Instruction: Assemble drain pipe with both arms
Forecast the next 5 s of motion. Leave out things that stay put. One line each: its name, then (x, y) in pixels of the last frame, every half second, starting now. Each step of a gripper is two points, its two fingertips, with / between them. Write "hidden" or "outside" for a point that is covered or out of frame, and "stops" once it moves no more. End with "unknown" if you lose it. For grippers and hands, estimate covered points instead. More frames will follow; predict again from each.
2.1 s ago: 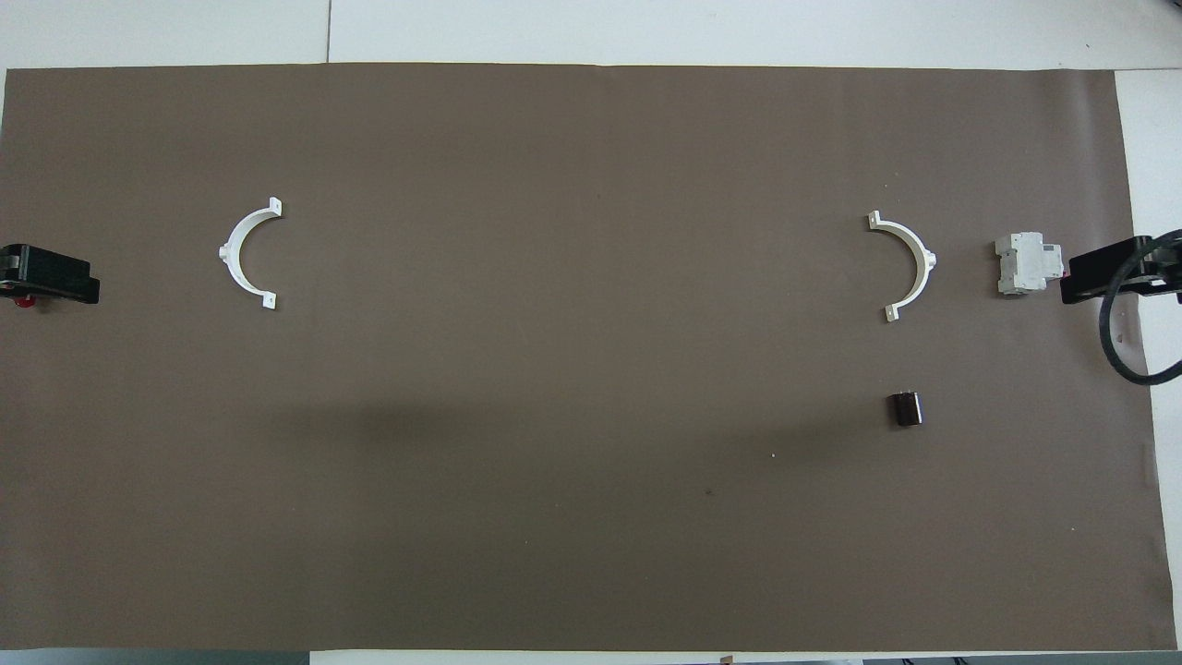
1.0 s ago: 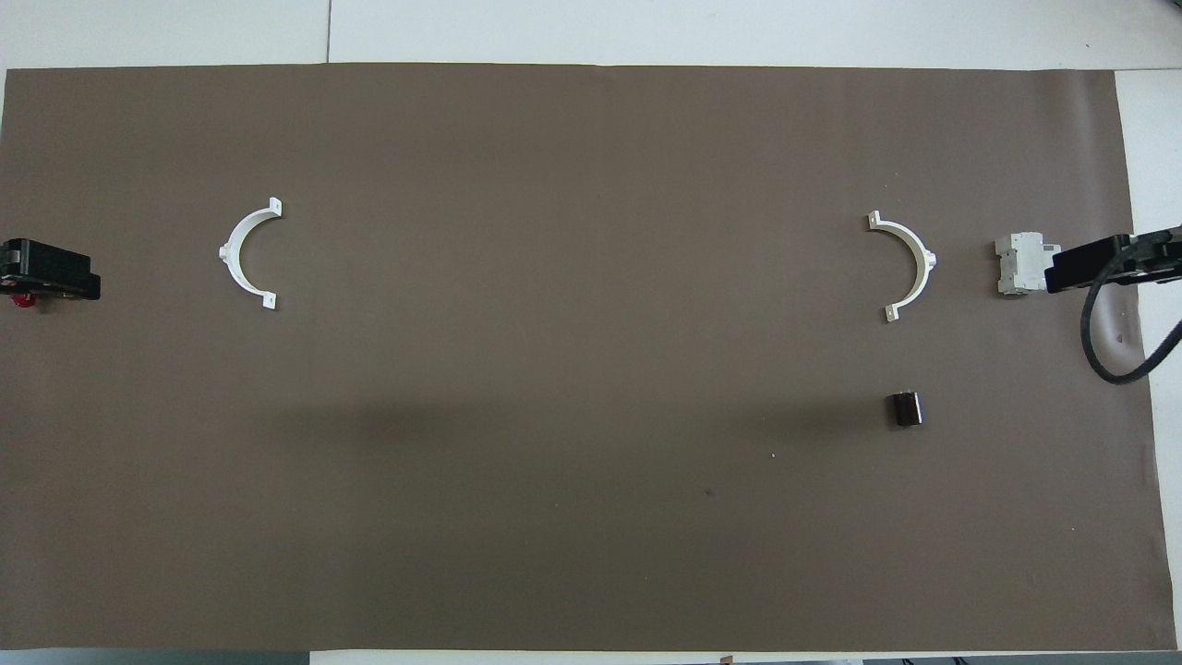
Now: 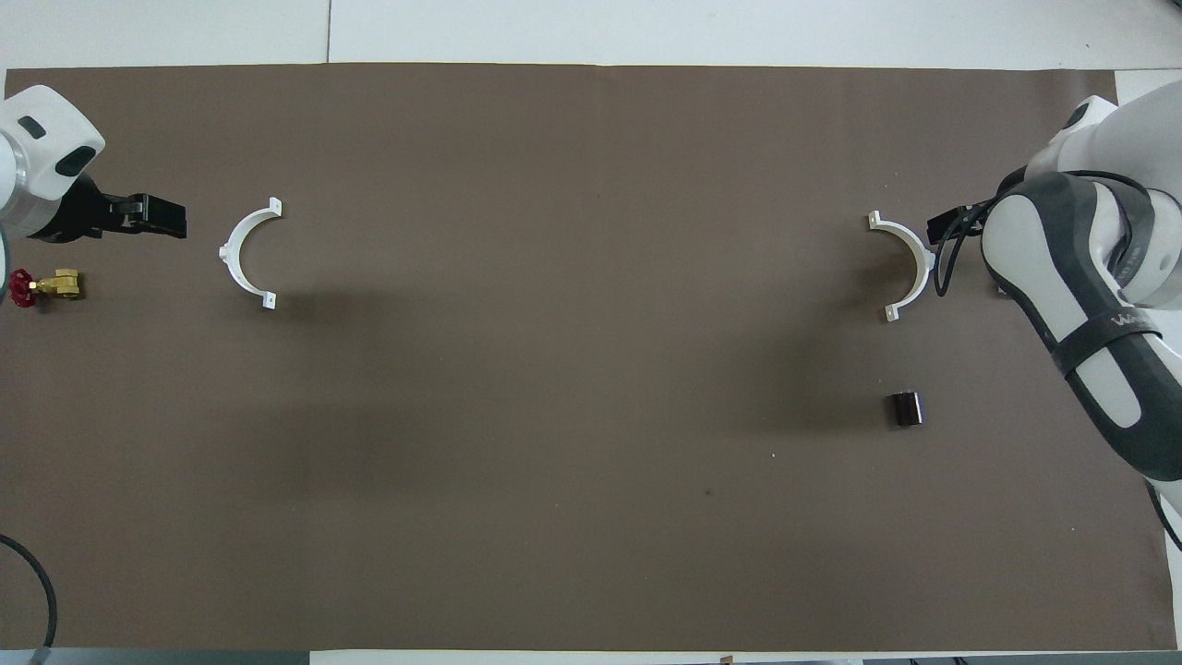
white half-ring pipe clamp: (249, 253) (249, 253) (249, 253) (249, 253) (251, 253) (227, 243) (220, 238) (347, 233) (437, 253) (514, 271) (521, 270)
white half-ring pipe clamp: (905, 264) (905, 264) (905, 264) (892, 262) (823, 229) (614, 275) (582, 286) stops
robot's left gripper: (188, 227)/(111, 227) (232, 240)/(166, 237) (247, 247)/(186, 244) (246, 252)/(203, 250) (231, 248)/(217, 247) (203, 240)/(187, 240) (216, 228)/(200, 227) (324, 231)/(308, 231) (417, 254)/(401, 255) (493, 274)/(479, 275) (503, 268)/(489, 269)
robot's right gripper: (982, 230)/(926, 241) (955, 249)/(915, 258) (944, 256)/(916, 263) (921, 252)/(909, 255) (740, 236)/(726, 239) (623, 277)/(608, 277) (616, 286)/(603, 287) (635, 261)/(599, 262) (861, 197)/(782, 198) (1074, 243)/(974, 244) (1115, 303)/(1006, 304)

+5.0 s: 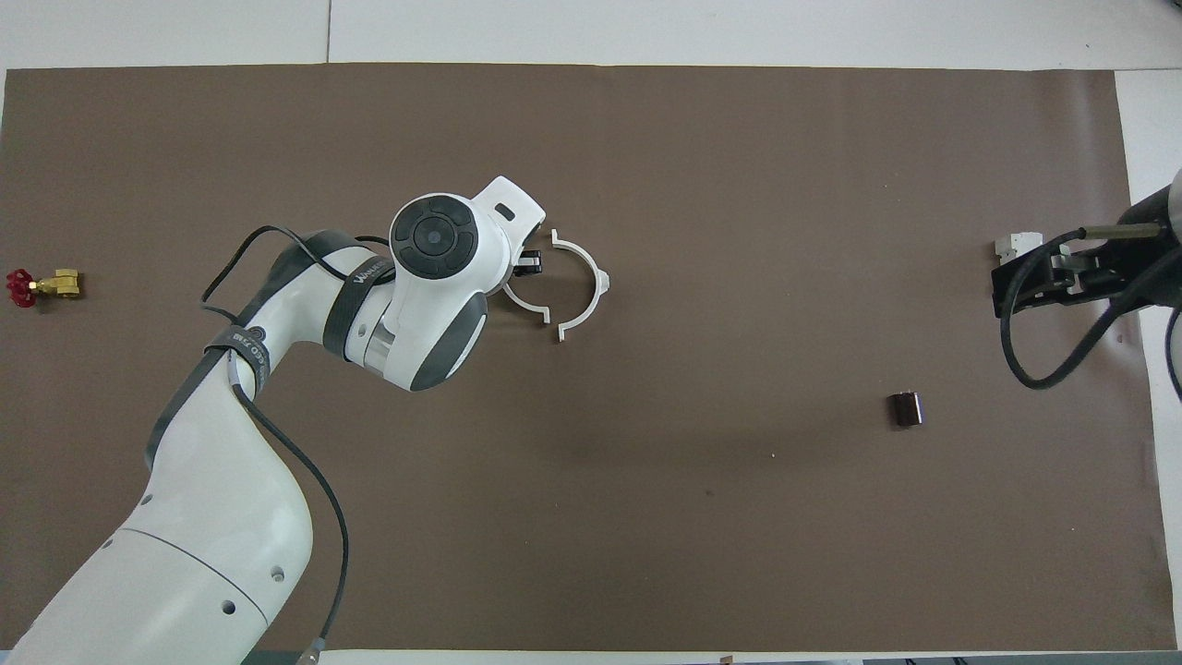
robot's left gripper: (503, 268)/(489, 269) (514, 280)/(500, 281) (517, 282)/(503, 283) (518, 284)/(505, 284) (530, 286)/(490, 288) (515, 262)/(451, 269) (373, 232)/(298, 243) (231, 235)/(148, 246) (128, 247)/(36, 257) (96, 277)/outside (94, 280)/outside
robot's right gripper: (1113, 304)/(1005, 305) (1115, 322)/(1009, 321) (1110, 321)/(1005, 320) (1112, 314)/(1007, 313) (1112, 311)/(1007, 309) (1124, 305)/(1020, 301) (1146, 306)/(1043, 298) stops

